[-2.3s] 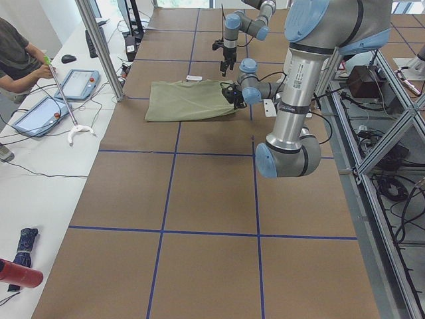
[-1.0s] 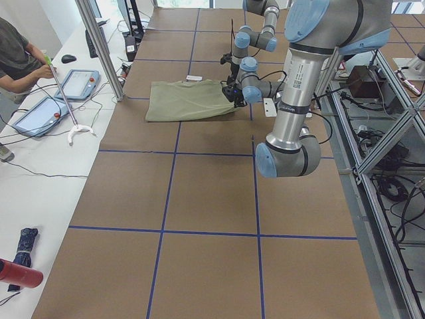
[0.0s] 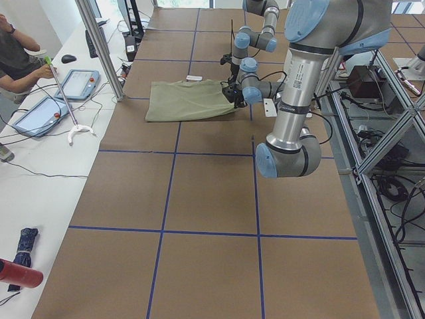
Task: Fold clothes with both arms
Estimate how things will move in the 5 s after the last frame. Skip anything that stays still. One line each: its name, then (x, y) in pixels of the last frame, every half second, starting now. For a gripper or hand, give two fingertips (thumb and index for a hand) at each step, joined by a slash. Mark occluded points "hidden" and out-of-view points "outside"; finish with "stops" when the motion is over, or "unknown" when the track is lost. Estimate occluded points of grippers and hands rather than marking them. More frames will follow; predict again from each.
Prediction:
olive green shirt: (190, 100) (190, 100) (194, 100) (202, 100) (211, 101) (207, 102) (202, 104) (198, 105) (197, 104) stops
hand on the left: (3, 19)/(0, 16) (3, 19)/(0, 16) (4, 20)/(0, 16) (4, 20)/(0, 16) (3, 19)/(0, 16) (3, 20)/(0, 17) (3, 21)/(0, 18) (3, 21)/(0, 19) (3, 22)/(0, 19) (3, 22)/(0, 19) (13, 30)/(11, 29)
robot's left gripper: (235, 108)/(235, 108) (235, 108)/(235, 107) (239, 105)/(239, 104) (254, 97)/(254, 96) (254, 95)/(254, 95) (230, 100)/(230, 100) (211, 103)/(211, 103) (194, 104)/(194, 103) (183, 106)/(183, 105) (167, 116)/(164, 106) (160, 127)/(157, 113)
robot's right gripper: (231, 90)/(235, 87) (233, 88)/(233, 88) (234, 83)/(235, 83) (245, 75)/(245, 75) (244, 73)/(244, 73) (218, 74)/(219, 74) (198, 81)/(198, 81) (187, 82)/(187, 82) (179, 84)/(179, 83) (168, 84)/(176, 79) (164, 75)/(171, 69)

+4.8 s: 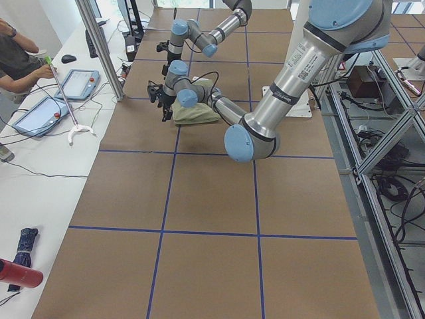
hand on the left: (3, 22)/(0, 19) (24, 38)/(23, 39) (45, 55)/(46, 59) (49, 58)/(51, 63) stops
robot's left gripper: (163, 121)/(160, 108) (156, 134)/(156, 119) (141, 167)/(149, 151) (139, 201)/(154, 185) (154, 222)/(168, 203) (169, 234)/(180, 213) (181, 233)/(190, 210) (182, 232)/(191, 210) stops
robot's right gripper: (166, 81)/(174, 75) (163, 63)/(169, 57) (171, 37)/(172, 31) (188, 15)/(186, 10) (197, 7)/(196, 1) (203, 8)/(202, 2) (206, 9)/(205, 4) (209, 7)/(209, 3) stops

